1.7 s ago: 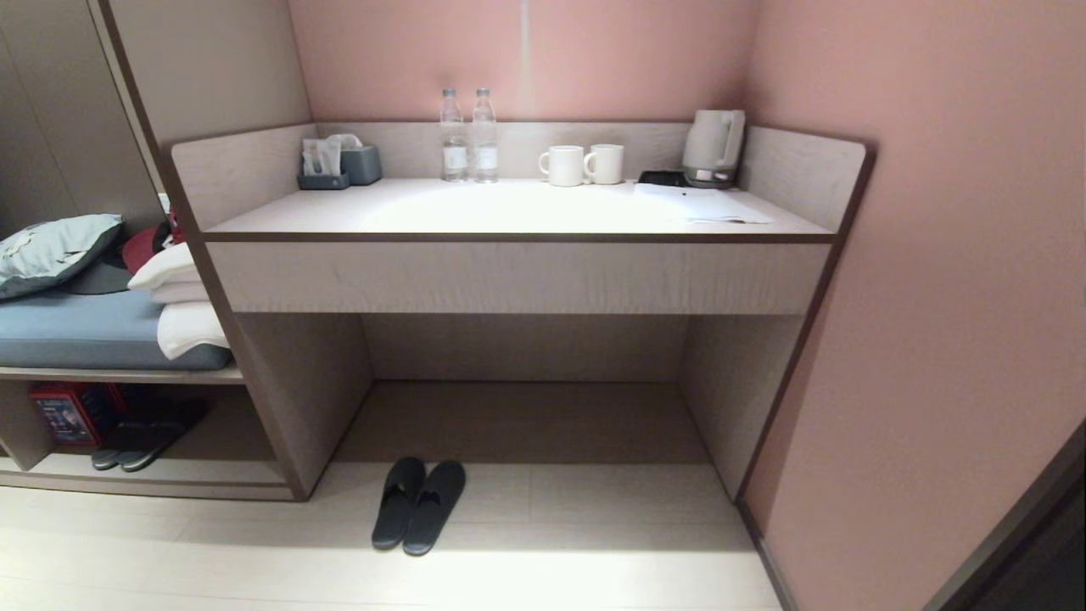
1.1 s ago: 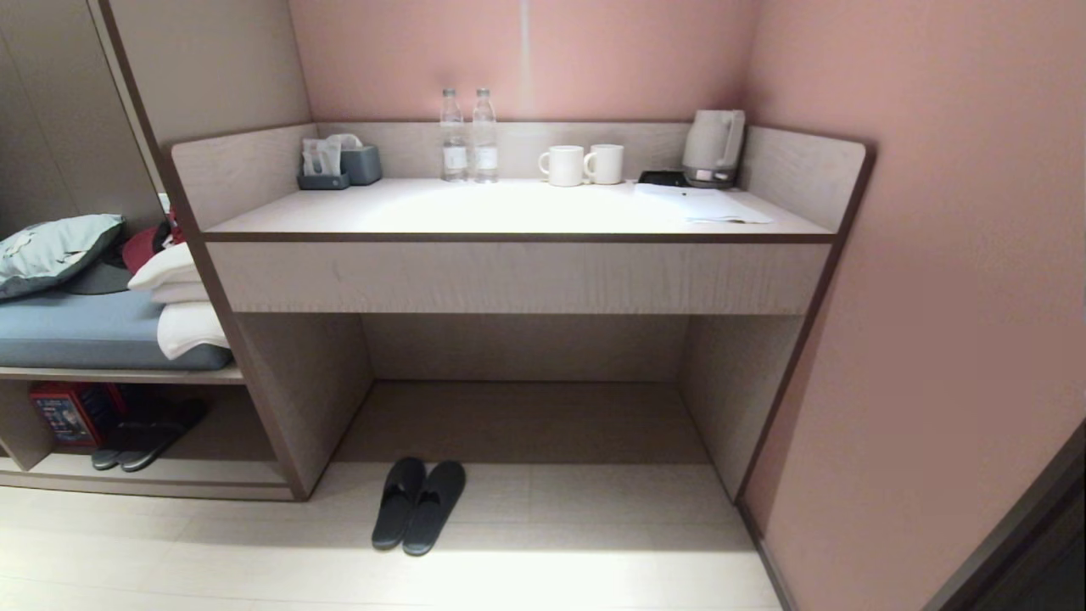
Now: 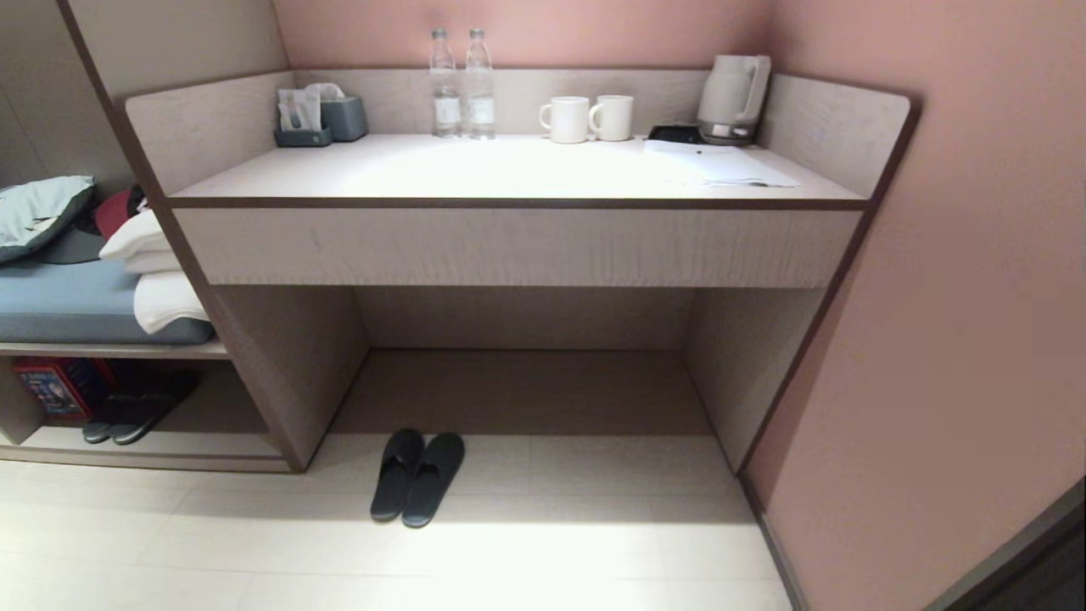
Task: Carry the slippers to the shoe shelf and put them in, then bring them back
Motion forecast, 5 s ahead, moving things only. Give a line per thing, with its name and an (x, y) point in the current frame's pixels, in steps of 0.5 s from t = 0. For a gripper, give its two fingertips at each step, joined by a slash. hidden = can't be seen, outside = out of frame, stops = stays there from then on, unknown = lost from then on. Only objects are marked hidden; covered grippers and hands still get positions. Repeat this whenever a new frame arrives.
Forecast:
dark grey slipper: (397, 475) (393, 447) (390, 419) (385, 390) (378, 362) (369, 334) (359, 305) (346, 274) (329, 241) (305, 204) (275, 163)
dark grey slipper: (433, 479) (431, 450) (429, 422) (426, 395) (421, 367) (414, 340) (407, 312) (397, 281) (386, 248) (370, 212) (350, 173)

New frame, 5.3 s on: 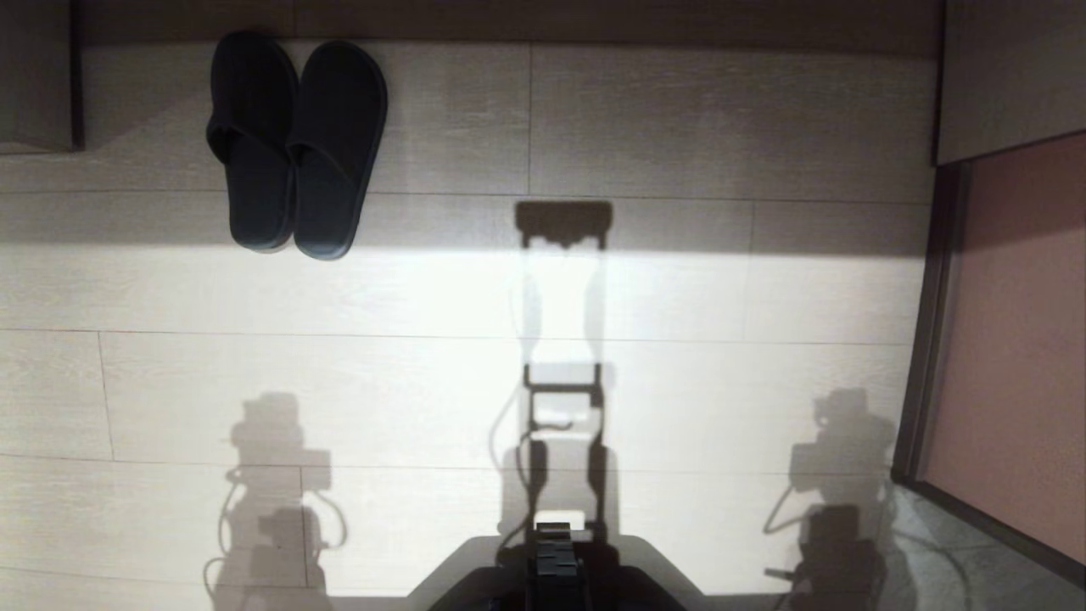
dark grey slipper: (255, 139) (216, 96) stops
dark grey slipper: (336, 149) (307, 106) stops
robot's left gripper: outside outside outside outside outside (8, 380)/(14, 380) (178, 311)/(182, 312) (233, 287)/(237, 287) (188, 218)/(193, 218) (179, 205)/(185, 206) (157, 205)/(229, 205)

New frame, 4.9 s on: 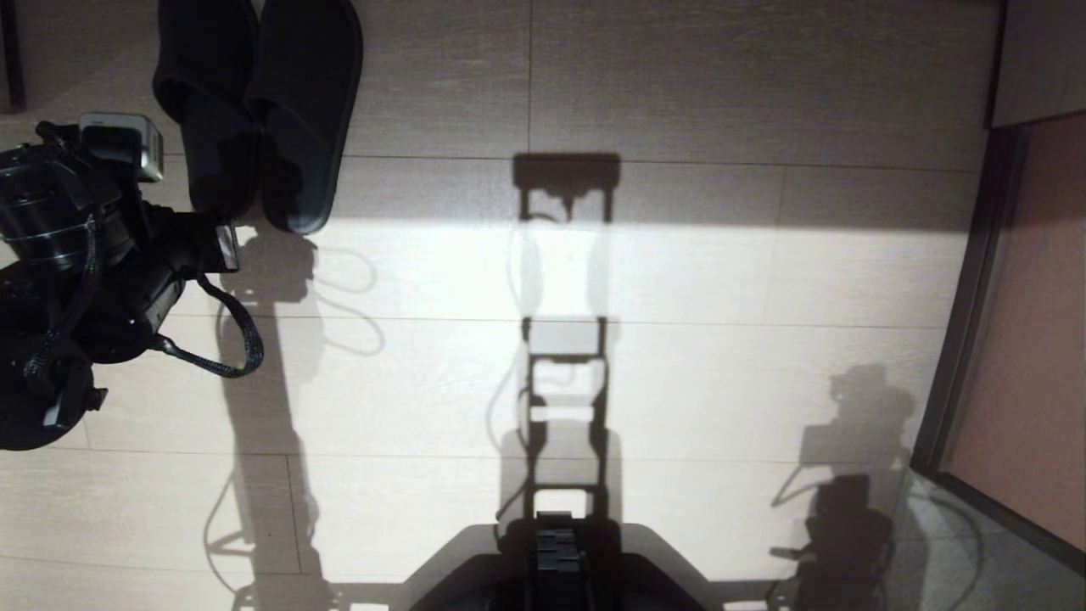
robot's left gripper: (155, 203)/(217, 204) (166, 207)/(250, 194) (164, 192)/(254, 169) (184, 179)/(270, 156) (177, 151)/(264, 127) (191, 139)/(273, 113) (201, 126)/(280, 101) (202, 106)/(280, 81) (205, 101)/(283, 76) (207, 93)/(284, 68) (212, 90)/(288, 67)

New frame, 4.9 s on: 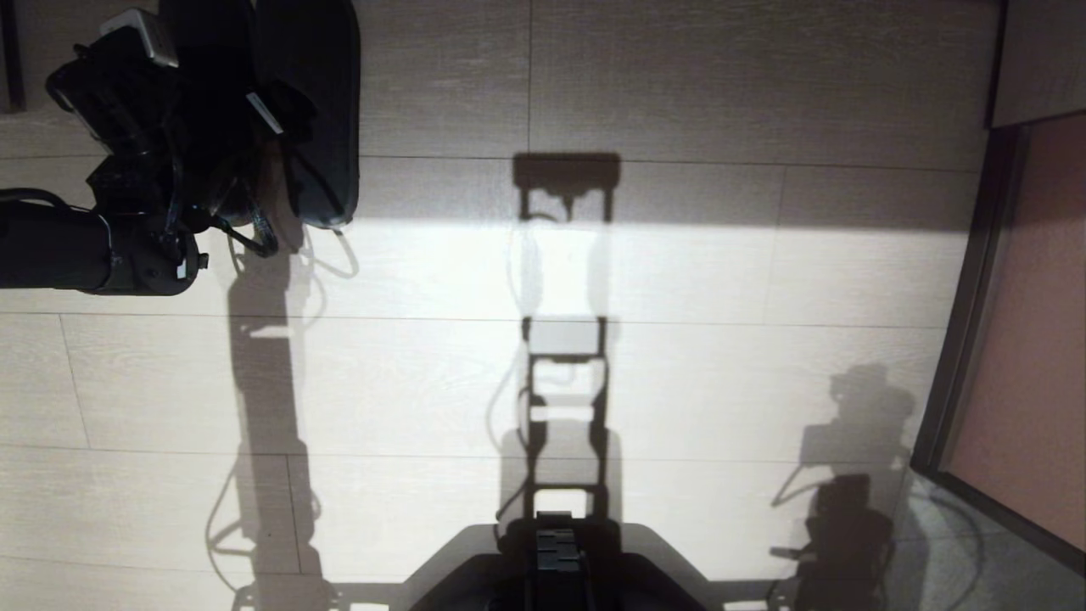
dark grey slipper: (212, 90) (207, 82) (201, 74) (188, 59) (152, 54) (110, 89) (43, 187) (9, 315) (0, 428) (0, 524) (7, 602)
dark grey slipper: (312, 98) (300, 86) (290, 74) (278, 61) (260, 64) (237, 110) (187, 210) (137, 344) (123, 458) (136, 546) (159, 609)
robot's left gripper: (212, 91)/(289, 66) (224, 73)/(260, 62) (236, 64)/(239, 63) (220, 48)/(224, 47) (190, 38)/(194, 37) (164, 64)/(168, 64) (106, 153)/(111, 153) (35, 287)/(42, 288) (5, 427)/(11, 428) (5, 549)/(11, 549) outside

